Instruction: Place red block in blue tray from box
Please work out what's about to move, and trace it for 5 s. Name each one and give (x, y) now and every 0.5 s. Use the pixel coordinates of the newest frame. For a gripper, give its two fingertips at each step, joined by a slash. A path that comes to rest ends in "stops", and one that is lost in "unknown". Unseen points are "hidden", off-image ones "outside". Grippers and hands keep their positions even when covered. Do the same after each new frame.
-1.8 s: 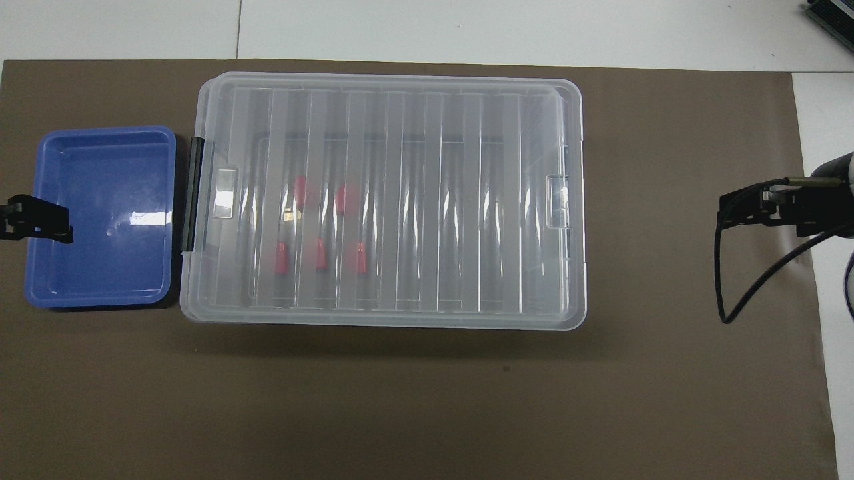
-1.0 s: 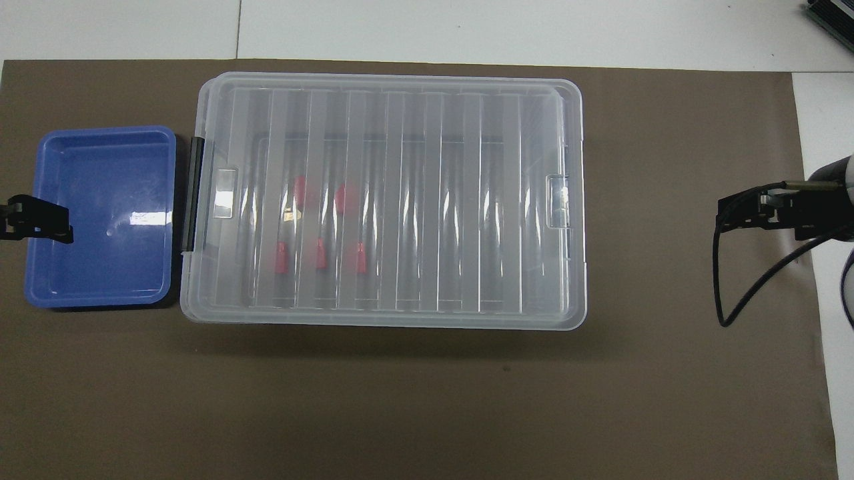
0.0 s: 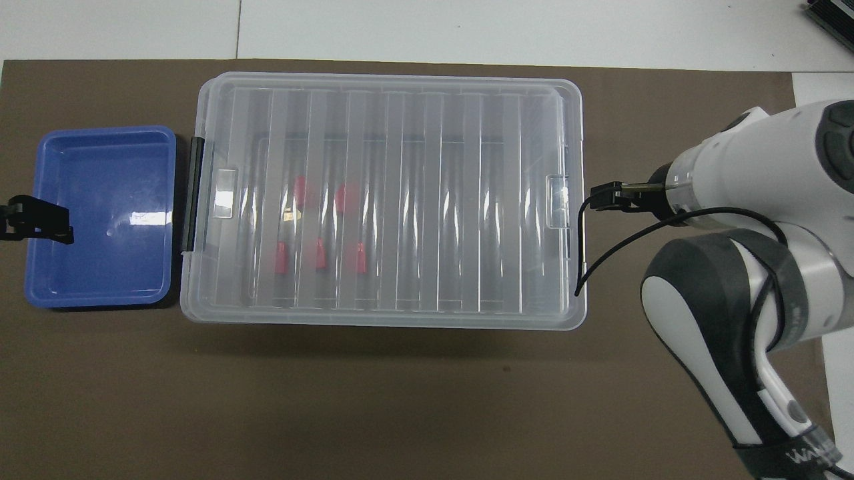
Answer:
clear ribbed plastic lid: (388, 200) (388, 200) (388, 200) (391, 200) (411, 200) (463, 201) (501, 203) (539, 204) (551, 205) stops
robot's left gripper: (63, 234)/outside (81, 231)/(4, 243) (128, 228)/(54, 235) (151, 231)/(78, 235) (189, 206)/(120, 224) (222, 197)/(157, 216) (275, 184)/(217, 201) (290, 186)/(237, 202) (307, 204)/(257, 217) (320, 235)/(273, 247) (338, 255)/(292, 267)
robot's right gripper: (663, 207)/(603, 204) (630, 206)/(575, 203) (623, 212)/(568, 211) (623, 214)/(569, 212) (649, 208)/(595, 210) (699, 203)/(644, 212) (730, 199)/(678, 215) (768, 198)/(717, 220) (779, 198)/(729, 221) (789, 200)/(736, 220) (781, 220)/(719, 220)

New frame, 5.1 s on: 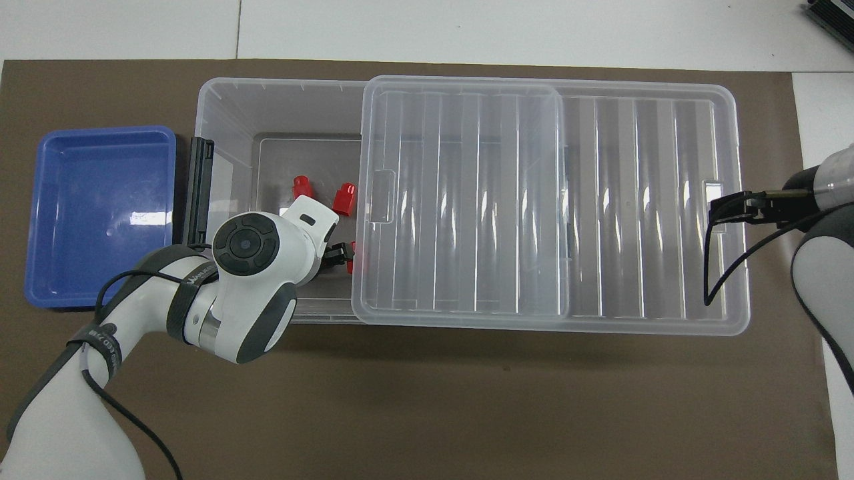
red block: hidden hidden hidden hidden hidden (247, 222) (138, 214) (67, 199) (46, 199) (70, 208) (99, 211)
robot's left gripper: (338, 256)/(293, 268) (332, 258)/(301, 267) (332, 258)/(306, 264) (328, 257)/(311, 261) (308, 234)/(290, 239) (260, 222)/(239, 228) (161, 216)/(137, 220) (66, 216)/(42, 217) (57, 215)/(36, 217) (87, 224)/(67, 226) (115, 221)/(98, 223)
robot's right gripper: (778, 220)/(714, 217) (816, 214)/(743, 203) (826, 217)/(751, 206) (816, 221)/(742, 211) stops

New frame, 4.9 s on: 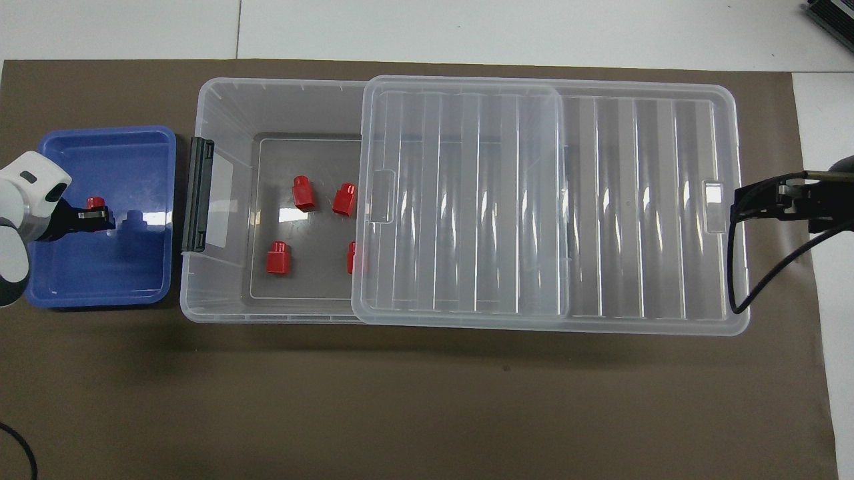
clear ribbed plastic lid: (551, 205) (551, 205) (551, 205) (551, 205) (551, 205) (550, 205) (514, 204) (464, 202) (417, 201) (393, 200) (389, 200)
red block: (96, 211) (109, 211) stops
robot's left gripper: (108, 222)/(90, 225) (122, 219)/(105, 222) (133, 219)/(102, 224) (127, 215)/(79, 223) (88, 213)/(29, 218) (130, 220)/(69, 219) (35, 242)/outside (46, 225)/outside (83, 217)/(12, 216) (79, 225)/(6, 223) (82, 217)/(7, 213)
robot's right gripper: (811, 224)/(737, 214) (811, 224)/(737, 214) (804, 220)/(740, 212) (774, 195)/(771, 194) (763, 179)/(762, 179) (742, 178)/(742, 178) (708, 182)/(707, 182) (662, 199)/(661, 199) (614, 209)/(613, 209) (593, 213)/(593, 214) (591, 213)/(590, 214)

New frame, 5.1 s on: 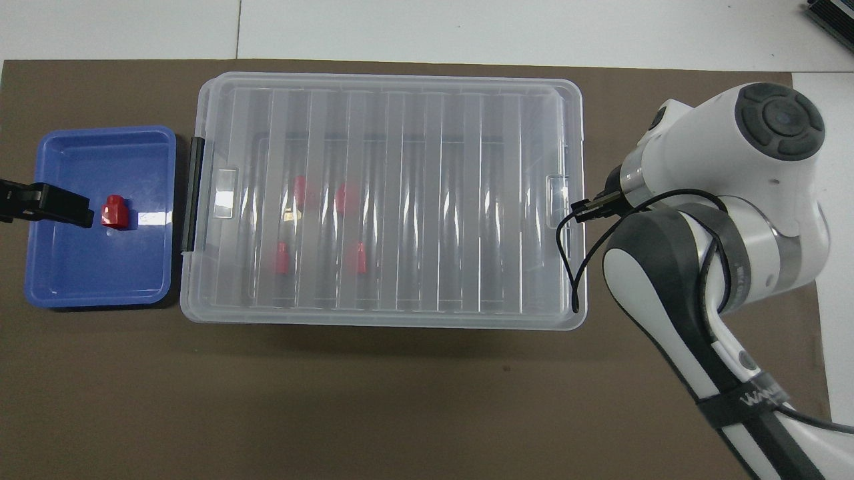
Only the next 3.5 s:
robot's right gripper: (592, 212)/(592, 212) (650, 216)/(646, 216) (754, 210)/(701, 206) (825, 228)/(753, 219) stops

